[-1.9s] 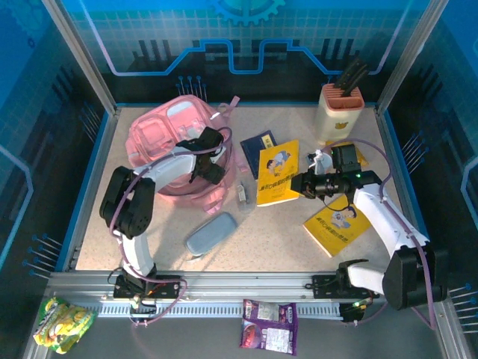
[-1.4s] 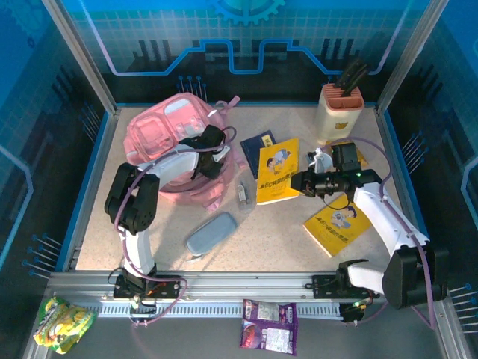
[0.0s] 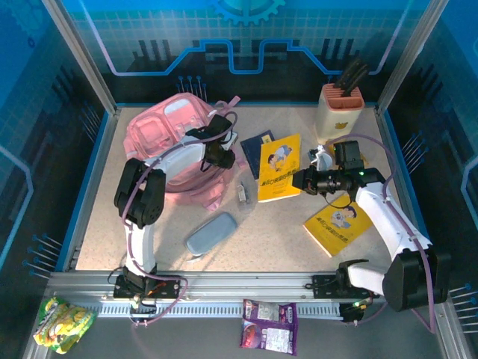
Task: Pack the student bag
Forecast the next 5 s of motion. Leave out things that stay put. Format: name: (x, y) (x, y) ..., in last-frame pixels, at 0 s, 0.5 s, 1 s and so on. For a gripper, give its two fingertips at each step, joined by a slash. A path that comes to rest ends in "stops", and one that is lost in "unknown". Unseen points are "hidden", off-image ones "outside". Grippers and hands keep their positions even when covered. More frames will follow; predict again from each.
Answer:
pink backpack: (178, 149) (178, 149) (178, 150) (182, 153) (184, 155) stops
yellow book with two cartoon figures: (279, 168) (279, 168) (279, 168) (275, 171) (273, 171) (273, 171) (273, 171) (273, 171) (263, 177) (254, 180) (241, 181)
robot's left gripper: (222, 161)/(229, 163) (224, 163)/(227, 164) (225, 161)/(226, 161) (223, 161)/(223, 161) (228, 170)/(229, 171) (228, 173)/(230, 173) (229, 173)/(232, 174) (229, 174)/(229, 174) (221, 163)/(221, 163) (217, 155)/(217, 155) (213, 143)/(213, 143)
robot's right gripper: (289, 183)/(290, 184) (289, 183)/(290, 184) (289, 183)/(290, 184) (286, 185)/(288, 186) (284, 185)/(285, 186) (284, 185)/(285, 186) (284, 185)/(285, 186) (284, 185)/(285, 186) (275, 189)/(277, 190) (262, 192)/(263, 193) (258, 192)/(260, 192)

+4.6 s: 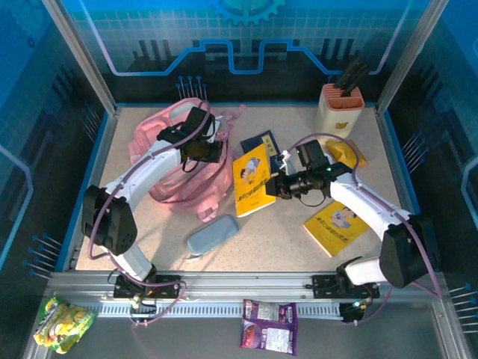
yellow book with two cartoon figures: (253, 180) (238, 181) (211, 175) (198, 161) (193, 155) (191, 154) (189, 152) (187, 152) hidden hidden hidden
robot's left gripper: (216, 155)/(216, 155) (211, 137)/(211, 137) (207, 125)/(207, 125) (207, 125)/(207, 125) (208, 129)/(208, 129) (208, 129)/(208, 129) (202, 129)/(203, 129) (194, 150)/(194, 150) (202, 162)/(213, 162) (261, 181)/(274, 182) (293, 195)/(306, 196)
robot's right gripper: (263, 193)/(265, 193) (249, 193)/(251, 194) (222, 187)/(224, 188) (205, 170)/(207, 171) (209, 172)/(218, 172) (211, 187)/(214, 186) (209, 175)/(213, 174) (228, 165)/(238, 162) (275, 175)/(291, 178) (343, 185)/(364, 203) (362, 204)/(377, 227)

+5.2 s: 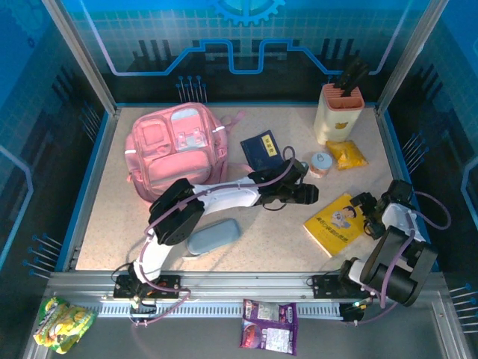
yellow book with cartoon man: (338, 224) (321, 222) (298, 220) (295, 219) (295, 219) (295, 219) (292, 218) (291, 218) stops
robot's left gripper: (301, 196)/(315, 197) (302, 205)/(315, 205) (278, 212)/(290, 211) (273, 213)/(285, 210) (272, 215)/(284, 211) (272, 217)/(283, 214) (269, 219)/(280, 216) stops
robot's right gripper: (354, 205)/(368, 228) (333, 199)/(344, 215) (310, 194)/(323, 208) (307, 209)/(325, 221) (301, 214)/(316, 223) (301, 217)/(319, 226) (296, 216)/(313, 225) (293, 222)/(310, 229) (294, 216)/(307, 222) (297, 218)/(304, 221) (298, 218)/(303, 220)

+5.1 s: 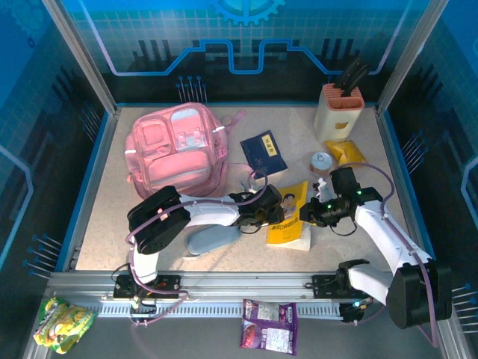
yellow book with cartoon man: (288, 216) (289, 216) (286, 209) (277, 197) (272, 195) (279, 189) (285, 170) (286, 161) (281, 162) (281, 166) (281, 169)
robot's left gripper: (268, 219)/(279, 217) (268, 219)/(279, 217) (264, 212)/(278, 209) (246, 201)/(262, 190) (256, 203)/(263, 197) (261, 197)/(262, 196) (271, 169)/(271, 168) (264, 169)/(265, 168) (258, 173)/(260, 172) (212, 183)/(227, 185) (197, 186)/(211, 189)
robot's right gripper: (299, 218)/(303, 219) (298, 218)/(301, 220) (297, 214)/(297, 214) (286, 187)/(286, 187) (285, 197)/(286, 198) (288, 200)/(295, 206) (287, 183)/(292, 197) (292, 170)/(292, 179) (290, 175)/(291, 177) (291, 181)/(292, 182) (290, 186)/(291, 187)

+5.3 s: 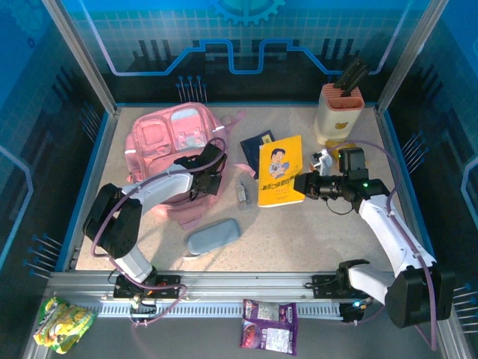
yellow book with cartoon man: (281, 171) (258, 180) (236, 188) (204, 170) (197, 163) (197, 162) (194, 162) (192, 162) hidden hidden hidden
robot's left gripper: (206, 185)/(207, 185) (213, 163)/(213, 163) (212, 143)/(213, 143) (210, 141)/(211, 141) (206, 140)/(206, 140) (205, 140)/(205, 140) (202, 138)/(203, 138) (198, 152)/(198, 152) (199, 163)/(208, 164) (243, 170)/(255, 167) (259, 168)/(270, 164)
robot's right gripper: (290, 185)/(291, 186) (278, 191)/(279, 191) (248, 199)/(249, 200) (211, 177)/(213, 178) (205, 172)/(214, 174) (214, 188)/(219, 187) (205, 176)/(208, 176) (220, 173)/(227, 170) (262, 168)/(275, 168) (270, 164)/(285, 166) (272, 159)/(287, 161)

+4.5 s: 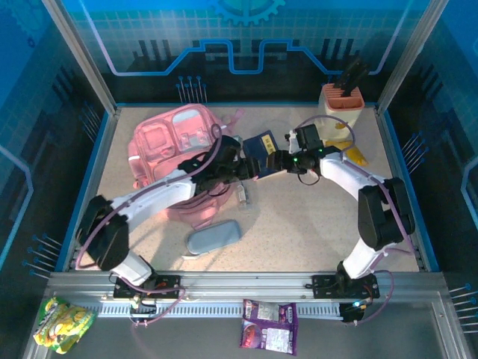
dark blue book: (263, 155) (264, 155) (264, 157) (264, 158) (264, 159) (264, 159) (264, 159) (264, 159) (269, 171) stops
small clear plastic case: (243, 196) (243, 196) (243, 196) (243, 197) (243, 197) (243, 207) (243, 206) (243, 206) (243, 206) (239, 209) (238, 209)
robot's left gripper: (243, 170)/(256, 167) (259, 168)/(270, 164) (250, 162)/(260, 157) (245, 163)/(257, 158) (247, 173)/(258, 169) (248, 186)/(260, 183) (246, 168)/(259, 164) (248, 169)/(259, 165) (251, 185)/(261, 182) (252, 195)/(264, 193) (251, 182)/(263, 178)
robot's right gripper: (270, 164)/(285, 166) (272, 159)/(287, 161) (273, 158)/(285, 160) (272, 163)/(284, 165) (275, 181)/(286, 183) (280, 193)/(292, 195) (272, 171)/(285, 173) (273, 171)/(283, 172) (279, 190)/(288, 191) (286, 198)/(298, 200) (280, 180)/(293, 184)

